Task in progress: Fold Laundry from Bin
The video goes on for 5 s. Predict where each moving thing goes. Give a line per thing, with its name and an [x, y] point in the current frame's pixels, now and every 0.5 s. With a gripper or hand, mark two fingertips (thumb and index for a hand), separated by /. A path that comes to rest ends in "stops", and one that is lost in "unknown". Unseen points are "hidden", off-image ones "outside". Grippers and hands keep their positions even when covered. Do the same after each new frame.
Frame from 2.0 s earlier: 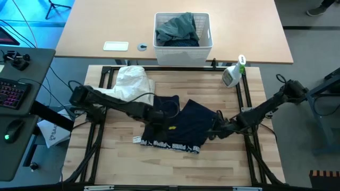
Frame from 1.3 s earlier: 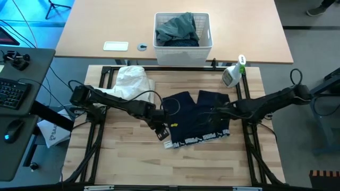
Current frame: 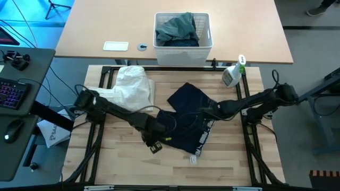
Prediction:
navy Puma boxer shorts: [185, 120] [185, 120] [185, 120] [183, 122] [177, 127] [179, 130] [182, 132] stops
robot's left gripper: [150, 145]/[150, 145] [165, 124]/[165, 124] [152, 153]/[152, 153] [163, 125]/[163, 125] [148, 148]/[148, 148] [150, 146]/[150, 146] [159, 106]/[160, 107] [162, 105]/[164, 107] [160, 105]/[161, 107] [158, 106]/[160, 108] [157, 98]/[159, 100]
robot's right gripper: [201, 116]/[201, 116] [200, 132]/[200, 132] [199, 136]/[199, 136] [200, 132]/[200, 132] [197, 138]/[197, 138] [201, 136]/[201, 136] [208, 115]/[209, 115] [202, 107]/[205, 106] [199, 107]/[199, 107] [208, 105]/[208, 105] [207, 106]/[210, 105]

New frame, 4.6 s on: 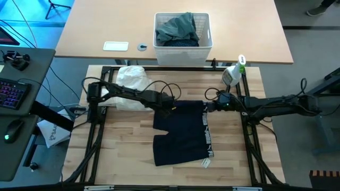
navy Puma boxer shorts: [182, 132] [182, 132] [182, 132] [183, 129] [185, 126] [186, 129] [186, 134] [187, 137] stops
robot's left gripper: [158, 105]/[160, 107] [158, 99]/[159, 101] [161, 94]/[163, 98] [161, 100]/[162, 102] [162, 93]/[162, 93] [164, 103]/[164, 103] [161, 130]/[161, 130] [163, 144]/[163, 144] [159, 153]/[158, 155] [159, 135]/[161, 138] [164, 133]/[165, 135]
robot's right gripper: [207, 104]/[207, 104] [209, 107]/[212, 106] [202, 101]/[205, 98] [202, 106]/[203, 103] [210, 98]/[210, 98] [213, 107]/[214, 107] [215, 130]/[215, 130] [217, 146]/[217, 146] [216, 149]/[216, 147] [213, 144]/[214, 139] [202, 131]/[204, 129]

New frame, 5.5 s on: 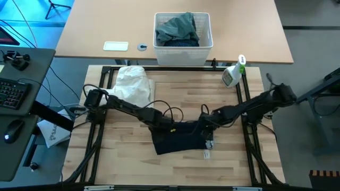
navy Puma boxer shorts: [181, 137] [181, 137] [180, 137] [180, 136] [179, 136] [178, 136] [182, 134] [195, 126] [195, 126] [194, 125] [194, 121]
robot's left gripper: [156, 129]/[156, 131] [162, 137]/[162, 138] [153, 141]/[153, 142] [160, 137]/[160, 138] [161, 135]/[162, 136] [167, 130]/[167, 131] [170, 130]/[170, 131] [169, 129]/[169, 130] [159, 118]/[159, 119] [158, 115]/[158, 116] [150, 110]/[151, 111]
robot's right gripper: [205, 129]/[205, 129] [202, 131]/[204, 129] [206, 136]/[207, 134] [205, 130]/[207, 128] [208, 133]/[213, 131] [202, 131]/[206, 129] [206, 127]/[207, 127] [216, 108]/[216, 108] [198, 123]/[198, 123] [200, 120]/[200, 120] [206, 93]/[206, 93]

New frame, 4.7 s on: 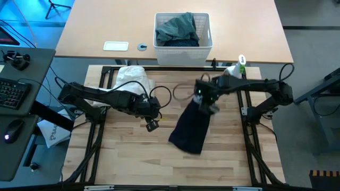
navy Puma boxer shorts: [193, 125] [194, 119] [195, 113] [195, 108] [195, 108] [195, 108] [190, 108] [182, 108] [176, 41] [185, 22] [184, 34]
robot's left gripper: [156, 114]/[156, 115] [149, 109]/[149, 110] [148, 110]/[149, 111] [150, 108]/[150, 110] [152, 107]/[152, 108] [152, 107]/[153, 108] [151, 106]/[152, 107] [141, 90]/[141, 91] [131, 56]/[131, 58] [126, 53]/[127, 54] [127, 53]/[128, 54]
robot's right gripper: [204, 104]/[204, 104] [200, 99]/[200, 99] [190, 114]/[190, 112] [191, 106]/[195, 102] [200, 107]/[202, 106] [197, 103]/[202, 99] [196, 108]/[199, 104] [185, 104]/[185, 104] [178, 42]/[178, 42] [188, 15]/[188, 15] [191, 32]/[191, 32]

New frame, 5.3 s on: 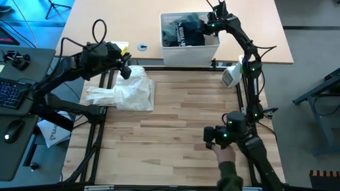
human hand: [212, 146]/[219, 141] [226, 153]/[234, 146] outside outside outside outside outside outside outside outside outside
robot's left gripper: [129, 53]/[130, 54] [131, 55]/[132, 56] [132, 56]/[133, 57] [130, 54]/[131, 55] [130, 53]/[131, 54] [133, 57]/[134, 58] [129, 61]/[130, 62] [120, 69]/[121, 69] [142, 87]/[142, 88] [137, 96]/[136, 97] [134, 104]/[134, 106]
robot's right gripper: [196, 33]/[198, 33] [204, 25]/[208, 26] [208, 44]/[210, 42] [202, 66]/[202, 62] [209, 91]/[208, 88] [219, 110]/[216, 107] [214, 111]/[213, 107] stops

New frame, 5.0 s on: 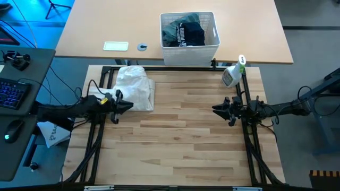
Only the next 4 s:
robot's right gripper: [212, 111]/[212, 108] [212, 111]/[212, 108] [212, 111]/[212, 108] [212, 111]/[212, 108] [215, 112]/[214, 109] [215, 118]/[214, 114] [214, 115]/[213, 111] stops

